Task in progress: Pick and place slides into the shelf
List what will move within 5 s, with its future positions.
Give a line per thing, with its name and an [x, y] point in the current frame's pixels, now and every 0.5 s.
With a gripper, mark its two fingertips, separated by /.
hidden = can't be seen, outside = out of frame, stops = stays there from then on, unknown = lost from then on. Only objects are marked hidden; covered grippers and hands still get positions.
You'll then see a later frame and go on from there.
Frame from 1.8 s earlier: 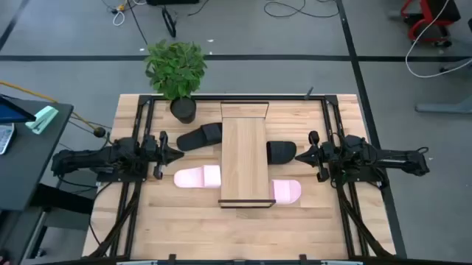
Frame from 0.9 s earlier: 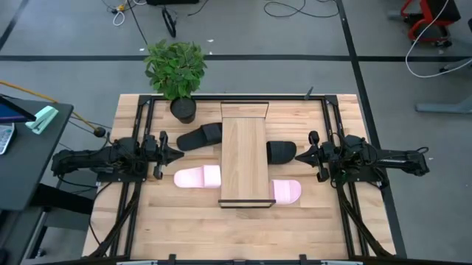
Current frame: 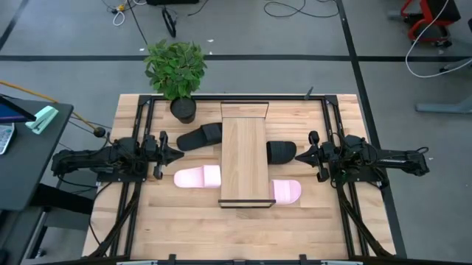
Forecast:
robot's left gripper: [184, 154]/[184, 156] [184, 155]/[184, 156] [184, 154]/[184, 156] [184, 154]/[184, 156] [184, 154]/[184, 156] [184, 154]/[184, 156] [184, 154]/[184, 156] [180, 146]/[180, 147] [174, 133]/[174, 135] [188, 136]/[188, 137] [192, 138]/[193, 140]
robot's right gripper: [295, 159]/[295, 158] [295, 159]/[295, 158] [295, 159]/[295, 158] [295, 159]/[295, 158] [295, 159]/[295, 158] [295, 159]/[295, 158] [295, 159]/[295, 158] [301, 151]/[301, 150] [306, 138]/[306, 137] [289, 134]/[290, 130] [292, 143]/[293, 139]

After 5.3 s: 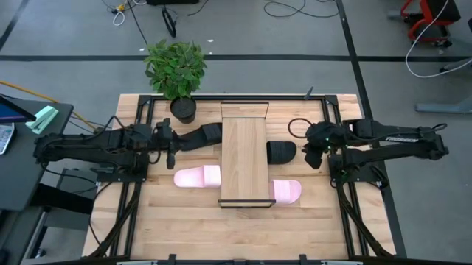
pink slide: [277, 191] [277, 191] [277, 191] [277, 191] [277, 191] [277, 191] [277, 191] [277, 191] [281, 190] [286, 188] [290, 185]
robot's right gripper: [302, 152]/[304, 148] [303, 171]/[305, 168] [302, 180]/[305, 177] [299, 180]/[304, 177] [298, 185]/[303, 182] [296, 188]/[300, 186] [296, 186]/[297, 185] [296, 186]/[297, 185] [300, 184]/[300, 183] [310, 177]/[311, 176] [310, 175]/[311, 175]

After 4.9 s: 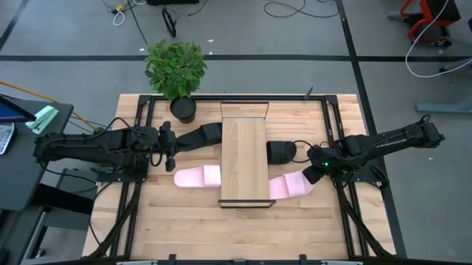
pink slide: [290, 185] [292, 184] [295, 183] [295, 183] [294, 183] [292, 182] [295, 178] [295, 177] [295, 177] [294, 172] [292, 171]
robot's right gripper: [310, 175]/[311, 175] [312, 174]/[313, 173] [316, 172]/[317, 171] [315, 172]/[316, 172] [314, 169]/[315, 169] [314, 168]/[315, 168] [316, 159]/[317, 158] [319, 162]/[320, 161] [320, 163]/[321, 162] [316, 156]/[316, 155] [313, 150]/[313, 150]

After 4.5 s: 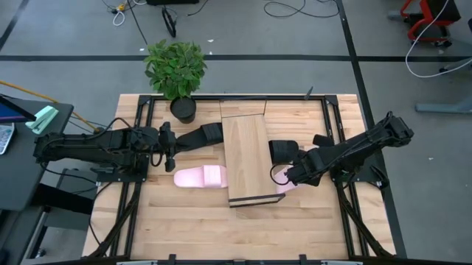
pink slide: [294, 172] [292, 171] [291, 170] [291, 169] [291, 150] [276, 121] [274, 127] [268, 148] [263, 167] [258, 177] [257, 181]
robot's right gripper: [316, 156]/[316, 155] [313, 150]/[313, 150] [311, 145]/[311, 144] [311, 144]/[311, 143] [308, 128]/[308, 127] [305, 103]/[306, 102] [306, 120]/[306, 120] [295, 148]/[295, 147] [288, 164]/[289, 164] [284, 167]/[284, 167] [283, 172]/[283, 171]

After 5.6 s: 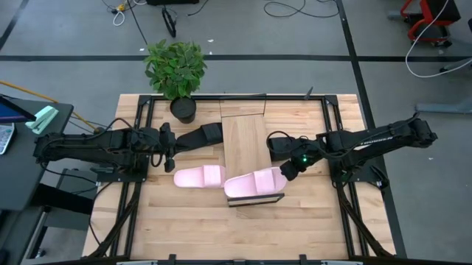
robot's left gripper: [188, 147]/[189, 148] [188, 147]/[189, 148] [188, 147]/[189, 148] [188, 147]/[189, 148] [188, 147]/[189, 148] [188, 147]/[189, 148] [187, 152]/[187, 153] [184, 159]/[185, 159] [173, 166]/[174, 167] [188, 161]/[191, 162] [202, 171]/[208, 170]
robot's right gripper: [282, 174]/[282, 174] [281, 176]/[282, 176] [281, 180]/[282, 180] [281, 181]/[282, 180] [283, 181]/[286, 178] [285, 181]/[291, 177] [292, 162]/[298, 158] [293, 150]/[299, 144] stops

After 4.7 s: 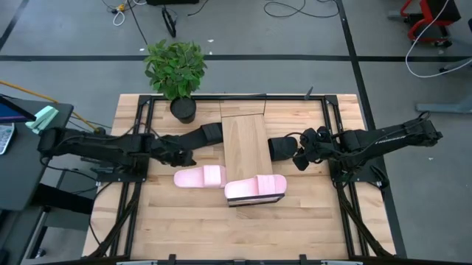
pink slide: [201, 177] [201, 177] [200, 177] [199, 174] [199, 166] [201, 157] [221, 155] [241, 153] [246, 155] [248, 156] [250, 158]
robot's left gripper: [191, 164]/[197, 164] [203, 179]/[208, 179] [209, 177]/[210, 177] [202, 180]/[202, 180] [192, 174]/[192, 174] [207, 154]/[207, 154] [225, 148]/[225, 148] [247, 155]/[248, 155] [253, 157]/[253, 157] stops
robot's right gripper: [294, 149]/[300, 143] [294, 149]/[300, 142] [294, 148]/[300, 142] [295, 147]/[299, 142] [295, 145]/[300, 140] [295, 144]/[300, 139] [295, 144]/[300, 139] [295, 143]/[300, 138] [295, 146]/[299, 140] [289, 162]/[290, 155] [292, 169]/[292, 162]

